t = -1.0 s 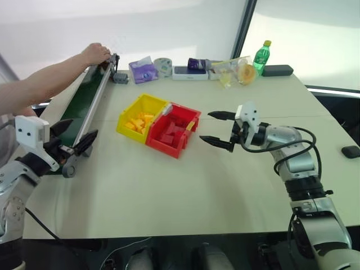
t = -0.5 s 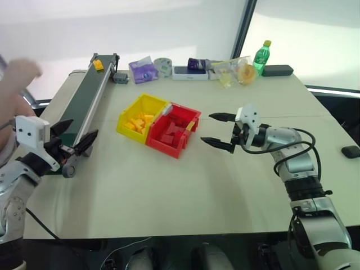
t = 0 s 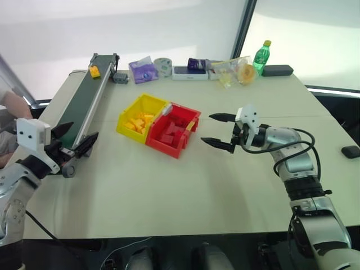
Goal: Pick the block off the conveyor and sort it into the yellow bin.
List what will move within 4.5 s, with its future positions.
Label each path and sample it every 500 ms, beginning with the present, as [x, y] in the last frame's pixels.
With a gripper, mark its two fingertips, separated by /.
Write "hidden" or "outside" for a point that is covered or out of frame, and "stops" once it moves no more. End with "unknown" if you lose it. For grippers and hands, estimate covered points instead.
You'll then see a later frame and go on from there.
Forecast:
yellow toy block: [94, 71] [90, 80] [85, 89] [80, 100] [74, 111] [67, 124] [61, 138] [74, 127] [114, 109] [139, 119]
left gripper: [74, 122]/[98, 132] [74, 123]/[98, 133] [43, 151]/[73, 153] [24, 163]/[57, 160] [22, 158]/[55, 156] [24, 138]/[57, 137] [41, 144]/[66, 141] [64, 129]/[82, 126] [105, 104]/[124, 103] [130, 103]/[151, 103]

